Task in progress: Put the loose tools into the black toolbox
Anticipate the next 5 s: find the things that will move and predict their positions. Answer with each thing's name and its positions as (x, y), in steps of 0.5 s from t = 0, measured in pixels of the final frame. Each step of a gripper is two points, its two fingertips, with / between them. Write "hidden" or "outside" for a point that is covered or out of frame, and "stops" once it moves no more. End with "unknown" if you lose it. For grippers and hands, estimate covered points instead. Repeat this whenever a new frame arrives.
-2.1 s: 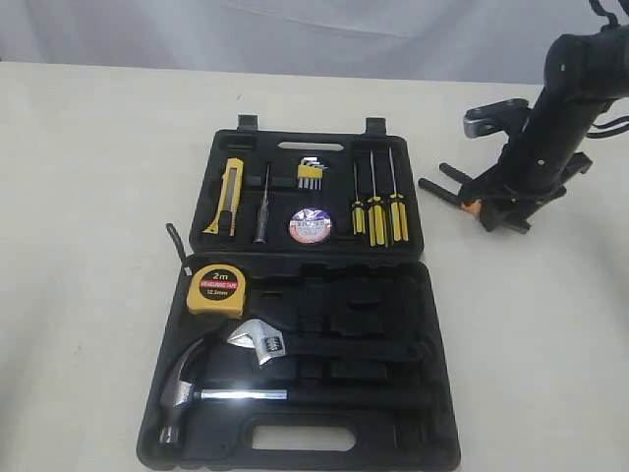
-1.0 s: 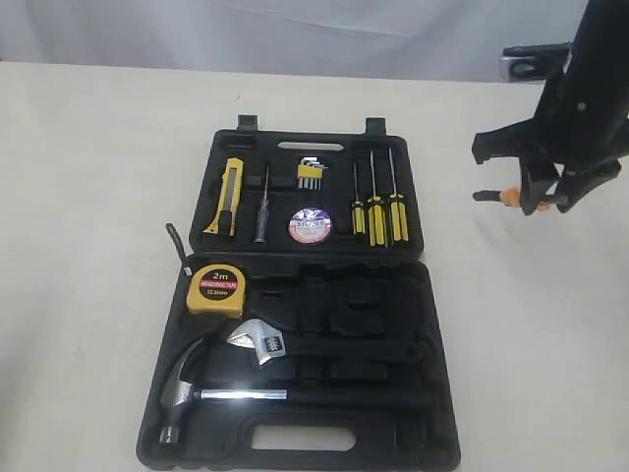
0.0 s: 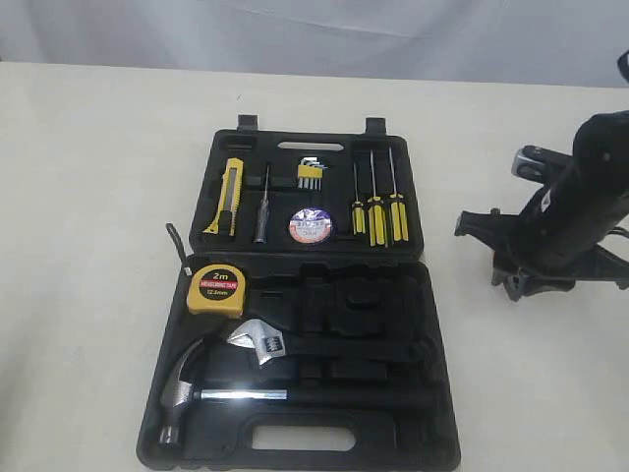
orange and black pliers: (511, 255) (488, 261) (488, 263) (488, 263) (488, 263) (488, 263) (488, 264) (485, 267) hidden (486, 267) (418, 272)
black plastic toolbox: (300, 295) (300, 295) (300, 295) (300, 295) (300, 295) (300, 295) (300, 295) (300, 295) (300, 295) (286, 296) (286, 296)
robot's right gripper: (498, 276)/(528, 286) (478, 286)/(509, 293) (457, 258)/(518, 259) (528, 245)/(538, 193) (549, 231)/(510, 182) (552, 277)/(497, 235) (547, 288)/(487, 260) (518, 296)/(463, 271) (491, 287)/(463, 274) (453, 286)/(439, 261) (403, 263)/(395, 230)

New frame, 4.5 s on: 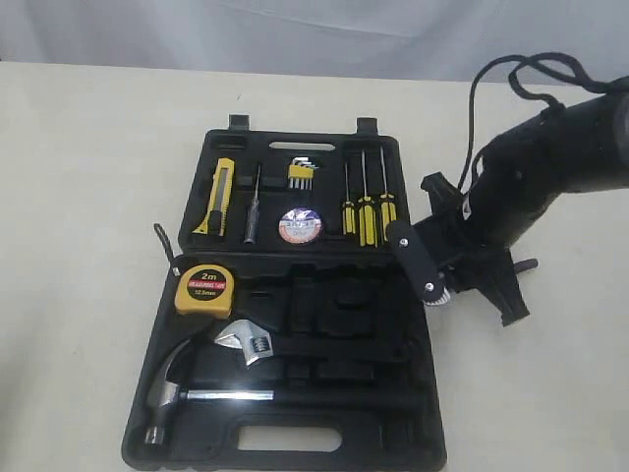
orange and black pliers: (486, 267) (418, 272) (355, 278) (325, 289) (319, 293) hidden hidden hidden (318, 295) (322, 291) (330, 279)
black plastic toolbox: (286, 296) (286, 296) (286, 296) (286, 296) (286, 296) (286, 296) (286, 296) (286, 296) (286, 296) (290, 291) (300, 279)
robot's right gripper: (453, 286)/(439, 261) (403, 263)/(395, 230) (319, 291)/(318, 257) (284, 303)/(285, 272) (279, 316)/(284, 253) (292, 289)/(293, 283) (259, 388)/(259, 388) (234, 446)/(234, 445) outside/(252, 430) outside/(259, 418) (274, 449)/(280, 420)

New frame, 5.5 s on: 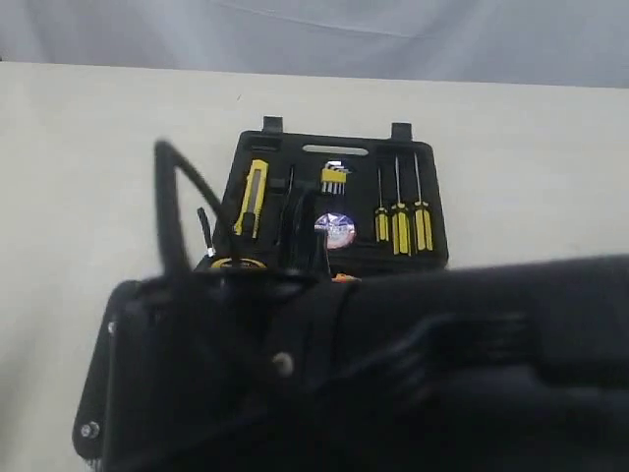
black plastic toolbox: (306, 294) (280, 251) (329, 217) (331, 232) stops
robot's right gripper: (289, 389)/(294, 360) (238, 234)/(239, 216) (314, 120)/(314, 118) (307, 160)/(307, 160) (314, 117)/(314, 117) outside outside outside outside (626, 272)/(626, 272) (610, 295)/(610, 295)

